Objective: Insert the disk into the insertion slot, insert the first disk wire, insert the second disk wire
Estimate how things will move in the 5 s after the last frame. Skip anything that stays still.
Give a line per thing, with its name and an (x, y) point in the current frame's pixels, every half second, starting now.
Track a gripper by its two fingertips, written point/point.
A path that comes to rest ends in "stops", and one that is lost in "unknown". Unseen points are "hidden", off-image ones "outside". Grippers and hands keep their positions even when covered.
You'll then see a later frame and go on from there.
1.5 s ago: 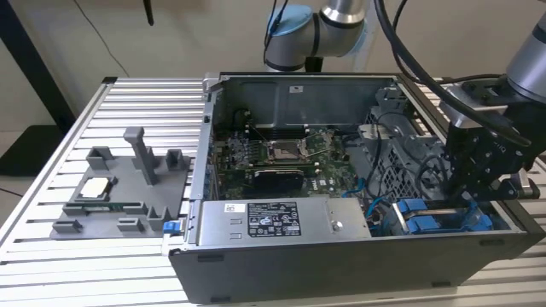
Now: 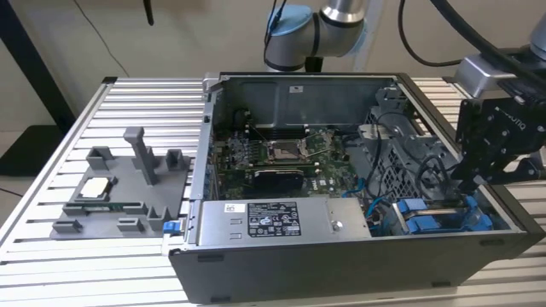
gripper: (460, 178)/(467, 188) (460, 176)/(468, 186) (461, 176)/(468, 186) (461, 176)/(468, 186) (462, 176)/(470, 186) (467, 176)/(474, 186) (471, 175)/(479, 185) (476, 175)/(484, 185) (479, 171)/(488, 181) (484, 166)/(492, 176) (490, 164)/(498, 174)

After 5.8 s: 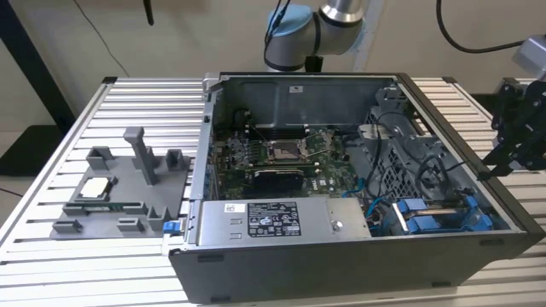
gripper: (491, 163)/(499, 173) (491, 163)/(499, 173) (490, 164)/(498, 174) (489, 164)/(497, 174) (490, 166)/(498, 176) (488, 167)/(495, 178) (485, 168)/(493, 178) (485, 170)/(487, 174) (480, 168)/(482, 171) (478, 163)/(480, 166) (472, 159)/(475, 163)

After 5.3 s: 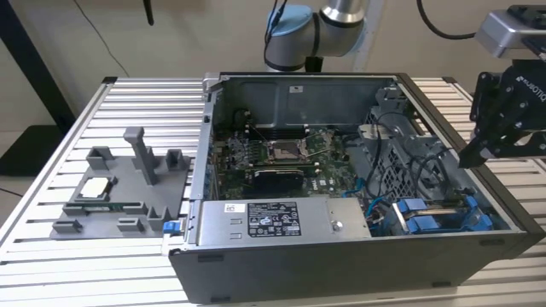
black disk cable with connector: (440, 161) (435, 159) (431, 163) (428, 165) (427, 168) (427, 169) stops
gripper: (468, 158)/(470, 162) (454, 157)/(456, 161) (445, 159)/(447, 163) (443, 163)/(444, 167) (440, 166)/(442, 170) (439, 168)/(441, 171) (439, 168)/(441, 172) (439, 168)/(441, 172) (438, 169)/(441, 173) (437, 172)/(439, 176) (437, 179)/(439, 182)

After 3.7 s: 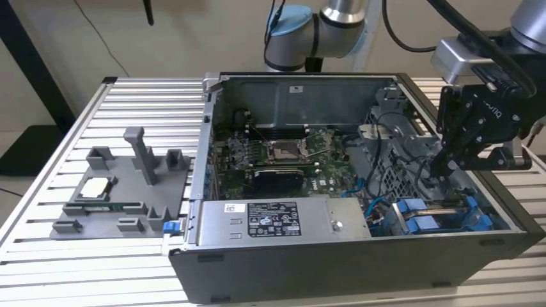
gripper: (439, 168)/(441, 172) (438, 170)/(440, 174) (437, 175)/(439, 179) (438, 181)/(440, 184) (439, 185)/(442, 189) (440, 187)/(442, 191) (440, 187)/(442, 191) (440, 188)/(442, 192) (441, 189)/(443, 193) stops

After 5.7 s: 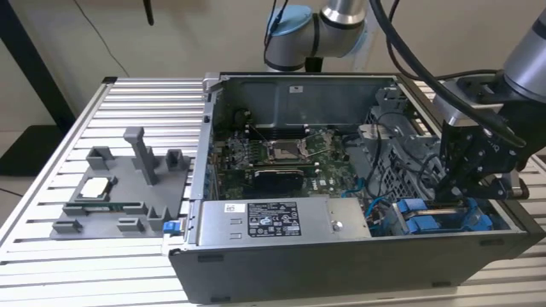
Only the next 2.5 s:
gripper: (444, 193)/(446, 196) (443, 195)/(445, 199) (441, 194)/(445, 201) (445, 186)/(450, 195) (449, 180)/(455, 188) (452, 176)/(458, 184)

